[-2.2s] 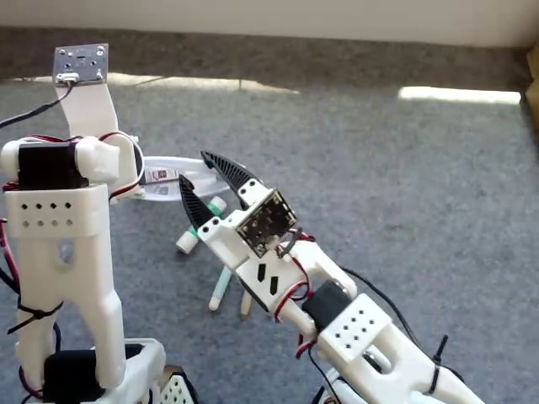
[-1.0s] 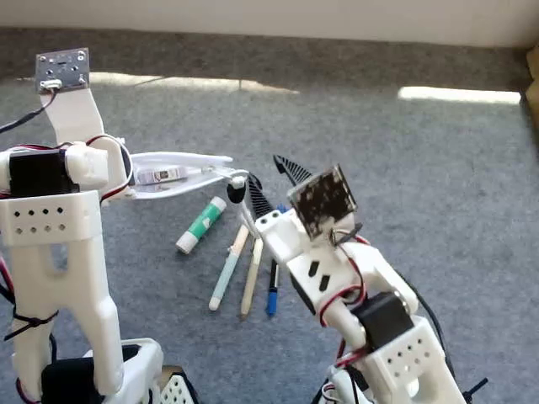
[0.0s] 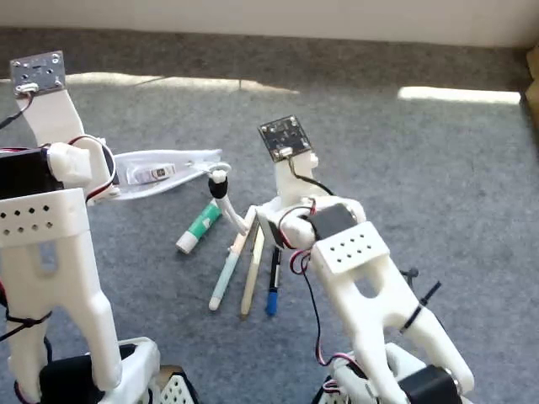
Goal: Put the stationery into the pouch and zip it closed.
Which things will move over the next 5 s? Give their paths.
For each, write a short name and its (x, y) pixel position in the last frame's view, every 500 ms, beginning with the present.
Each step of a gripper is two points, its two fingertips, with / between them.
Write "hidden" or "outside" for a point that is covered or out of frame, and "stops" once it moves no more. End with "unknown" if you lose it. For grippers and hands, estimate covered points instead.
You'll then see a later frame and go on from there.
blue and black marker: (276, 260) (276, 260) (276, 260) (277, 260) (280, 260) (281, 258) (285, 268) (287, 262) (282, 260) (277, 262) (271, 258)
right gripper: (265, 212)/(291, 202) (267, 219)/(291, 210) (267, 222)/(290, 215) (267, 225)/(289, 218) (272, 223)/(288, 218) (271, 218)/(284, 214) (274, 225)/(287, 221) (275, 217)/(289, 213) (268, 213)/(282, 208) (261, 211)/(276, 204) (254, 208)/(272, 198)

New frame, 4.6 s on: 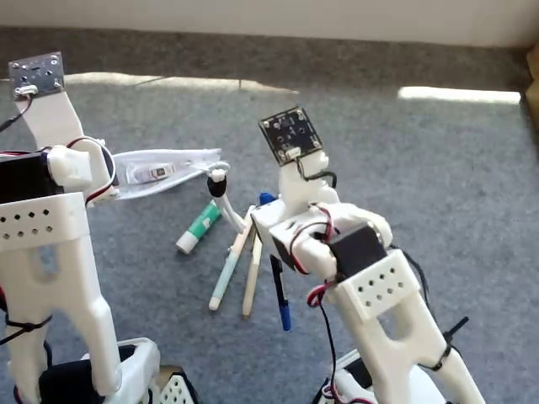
blue and black marker: (276, 263) (269, 257) (264, 246) (250, 245) (227, 230) (201, 217) (185, 210) (162, 180) (151, 164) (155, 170) (160, 176)
right gripper: (260, 210)/(275, 203) (252, 208)/(271, 197) (251, 199)/(269, 189) (236, 201)/(254, 189) (216, 190)/(236, 179) (194, 182)/(214, 168) (176, 186)/(195, 167) (142, 164)/(160, 144) (129, 155)/(146, 134) (139, 167)/(154, 146) (149, 179)/(162, 158)

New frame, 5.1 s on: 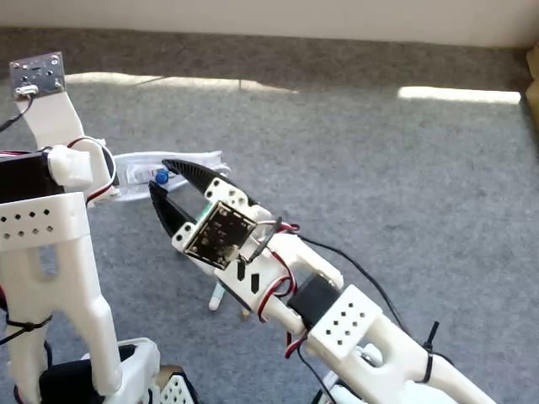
white translucent zipper pouch: (163, 176) (158, 174) (153, 172) (136, 175) (120, 178) stops
small white labelled tube: (152, 173) (148, 172) (145, 171) (125, 176) (107, 180) stops
blue and black marker: (161, 177) (150, 178) (139, 180) (121, 186) (107, 189) (107, 185) stops
beige pen: (255, 264) (255, 264) (255, 264) (255, 264) (255, 264) (255, 264) (255, 264) (254, 264) (251, 264) (257, 269) (269, 277)
left gripper: (114, 184)/(114, 178) (108, 185)/(108, 179) (102, 186)/(102, 180) (88, 193)/(87, 186) (77, 199)/(75, 193) stops
right gripper: (151, 182)/(163, 161) (185, 178)/(202, 160) (220, 175)/(240, 159) (233, 191)/(255, 178) (240, 215)/(263, 204) (246, 225)/(271, 215) (249, 231)/(271, 222) (251, 234)/(271, 226) (252, 235)/(271, 228) (254, 233)/(270, 228) (258, 229)/(269, 225)

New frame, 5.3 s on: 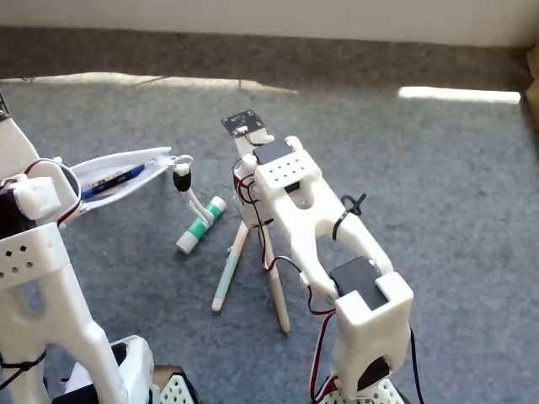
beige pen: (274, 277) (272, 264) (251, 251) (236, 245) (206, 208) (178, 170) (173, 153) (179, 148) (161, 153) (144, 159) (132, 169)
right gripper: (258, 226)/(269, 221) (258, 215)/(269, 210) (236, 205)/(248, 199) (222, 198)/(234, 191) (197, 165)/(208, 158) (173, 130)/(183, 123) (177, 109)/(187, 103) (190, 104)/(201, 97) (167, 111)/(178, 105) (145, 119)/(156, 113) (135, 137)/(144, 131)

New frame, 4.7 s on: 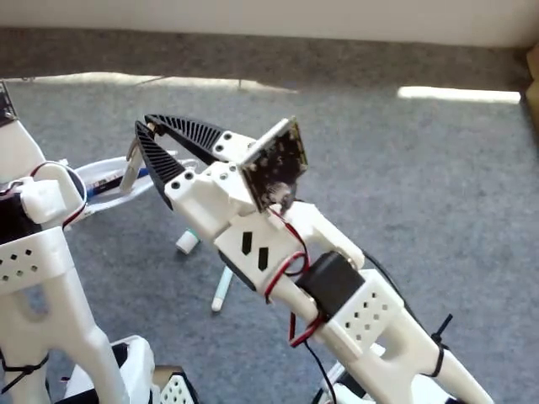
beige pen: (137, 161) (129, 174) (121, 187) (117, 186) stops
right gripper: (136, 122)/(147, 116) (134, 147)/(142, 141) (131, 173)/(138, 165) (130, 182)/(148, 167) (148, 158)/(172, 141) (173, 166)/(198, 149) (195, 182)/(219, 167) (215, 198)/(239, 185) (231, 205)/(255, 194) (232, 225)/(256, 215) (232, 228)/(255, 219)

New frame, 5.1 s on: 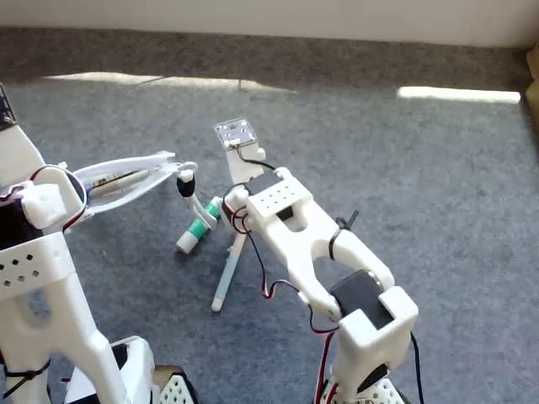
pastel blue and pink pen: (233, 258) (233, 258) (241, 264) (260, 273) (262, 269) (259, 262) (253, 253) (245, 241) (239, 231) (235, 222) (233, 218)
right gripper: (232, 229)/(254, 220) (237, 229)/(258, 221) (244, 230)/(259, 224) (246, 233)/(259, 228) (246, 225)/(258, 221) (245, 215)/(257, 211) (241, 202)/(254, 198) (238, 190)/(252, 186) (238, 182)/(252, 178) (238, 176)/(252, 171) (237, 173)/(251, 168)

